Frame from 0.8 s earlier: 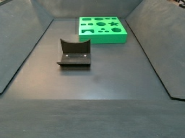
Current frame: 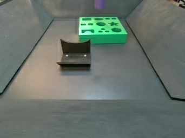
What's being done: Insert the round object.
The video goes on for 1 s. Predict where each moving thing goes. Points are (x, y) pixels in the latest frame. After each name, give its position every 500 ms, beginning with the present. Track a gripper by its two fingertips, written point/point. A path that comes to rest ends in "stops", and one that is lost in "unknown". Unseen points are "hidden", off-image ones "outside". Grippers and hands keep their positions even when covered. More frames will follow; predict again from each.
purple cylinder: (100, 1) (102, 8) (103, 13)
robot gripper: outside (97, 5)/(109, 5) (98, 11)/(109, 11)

